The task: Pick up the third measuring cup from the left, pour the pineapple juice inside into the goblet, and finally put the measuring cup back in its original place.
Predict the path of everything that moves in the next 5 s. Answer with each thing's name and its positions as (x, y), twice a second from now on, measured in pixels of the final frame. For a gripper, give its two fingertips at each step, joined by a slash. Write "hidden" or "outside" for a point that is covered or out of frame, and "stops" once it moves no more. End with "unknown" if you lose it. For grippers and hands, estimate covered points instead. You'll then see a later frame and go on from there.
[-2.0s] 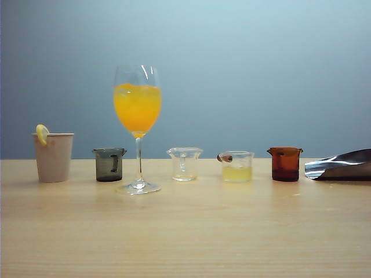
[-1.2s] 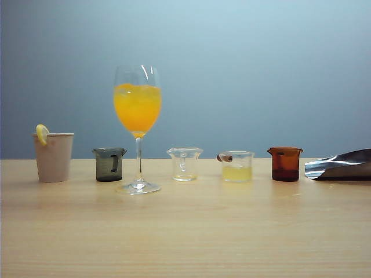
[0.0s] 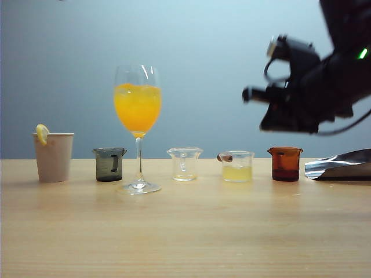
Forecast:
clear measuring cup with wooden handle: (237, 166) (237, 166) (235, 166) (230, 166) (232, 166) (233, 141) (223, 94) (188, 42) (179, 39) (176, 43) (175, 42)
robot's left gripper: outside (91, 30)/(91, 30) (91, 30)/(91, 30) (87, 37)/(87, 37) (78, 48)/(78, 48) (77, 49)/(77, 49) (85, 39)/(85, 39) (93, 10)/(93, 10) (103, 40)/(103, 40) (93, 43)/(93, 43) (93, 43)/(93, 43)
robot's right gripper: (260, 128)/(263, 129) (243, 163)/(245, 163) (215, 167)/(255, 168) (205, 173)/(242, 173) (210, 173)/(240, 174) (213, 164)/(238, 164) (210, 102)/(235, 105) (166, 47)/(191, 51) (157, 44)/(182, 47) (154, 53)/(179, 54) (154, 52)/(178, 54)

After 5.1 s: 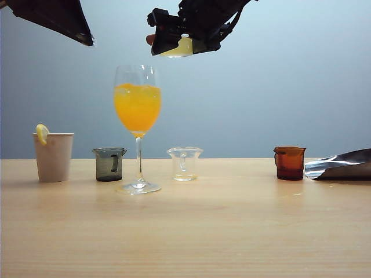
clear measuring cup with wooden handle: (175, 42) (172, 40) (172, 38) (170, 38) (164, 36) (160, 33) (158, 31) (156, 28) (153, 24) stops
robot's right gripper: (153, 52)/(177, 54) (150, 52)/(172, 50) (151, 50)/(173, 46) (152, 51)/(174, 47) (145, 51)/(166, 44) (142, 49)/(162, 39) (144, 50)/(161, 36) (144, 50)/(159, 33) (141, 48)/(154, 30) (139, 47)/(152, 28) (140, 47)/(152, 26)

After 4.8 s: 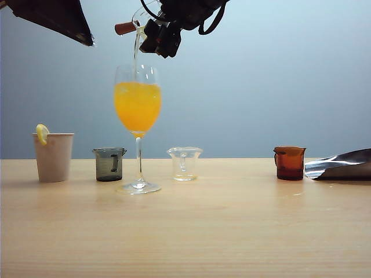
clear measuring cup with wooden handle: (151, 23) (152, 21) (147, 19) (146, 18) (147, 20) (147, 20) (146, 19) (143, 18) (151, 18) (161, 20) (174, 22)
robot's right gripper: (140, 48)/(151, 27) (140, 45)/(152, 25) (137, 45)/(146, 22) (138, 46)/(145, 21) (141, 48)/(146, 22) (142, 48)/(144, 21) (141, 48)/(140, 19) (139, 45)/(137, 14) (140, 39)/(134, 7) (136, 34)/(133, 2) (158, 37)/(178, 22)

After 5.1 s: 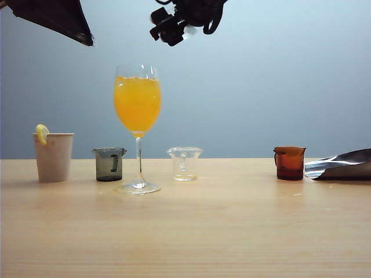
clear measuring cup with wooden handle: (179, 24) (222, 97) (235, 146) (235, 151) (233, 165) stops
robot's left gripper: (93, 43)/(93, 43) (93, 43)/(93, 43) (93, 43)/(93, 43) (93, 43)/(93, 43) (93, 43)/(93, 43) (93, 43)/(93, 43) (93, 43)/(93, 43) (93, 43)/(93, 43) (93, 43)/(93, 43) (97, 37)/(97, 37) (73, 20)/(73, 20)
robot's right gripper: (164, 39)/(186, 27) (210, 100)/(236, 100) (217, 154)/(244, 156) (215, 155)/(240, 159) (219, 172)/(245, 174) (211, 171)/(249, 174) (209, 164)/(247, 167) (216, 157)/(257, 161) (251, 114)/(253, 115) (306, 20)/(309, 21) outside

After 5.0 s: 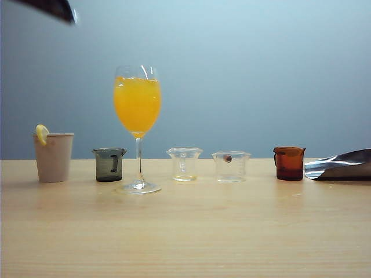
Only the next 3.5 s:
robot's left gripper: (73, 21)/(73, 21) outside outside (46, 56)/(46, 56) (29, 121)/(29, 121) outside outside unknown

